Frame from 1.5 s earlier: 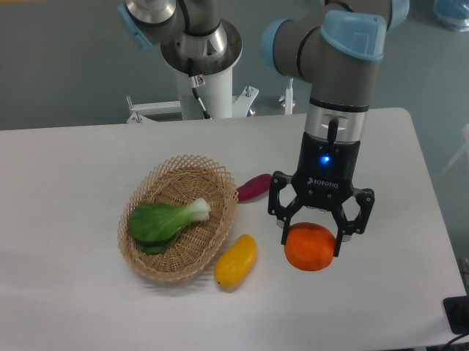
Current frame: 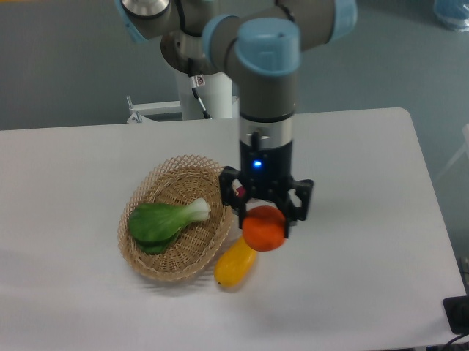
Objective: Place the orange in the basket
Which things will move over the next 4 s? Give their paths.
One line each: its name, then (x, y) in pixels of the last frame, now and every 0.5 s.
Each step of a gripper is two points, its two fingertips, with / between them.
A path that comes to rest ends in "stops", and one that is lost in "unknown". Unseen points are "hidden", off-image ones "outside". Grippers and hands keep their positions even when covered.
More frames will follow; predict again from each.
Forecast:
orange: (264, 228) (220, 220) (191, 220) (181, 230) (169, 240) (172, 247) (182, 249) stops
gripper: (285, 237)/(252, 230) (221, 220)/(196, 210) (204, 229)/(183, 217) (198, 234)/(177, 222) (180, 245)/(158, 234) (182, 254)/(151, 237) (183, 254)/(149, 237) (195, 266)/(156, 250) (210, 255)/(171, 239)

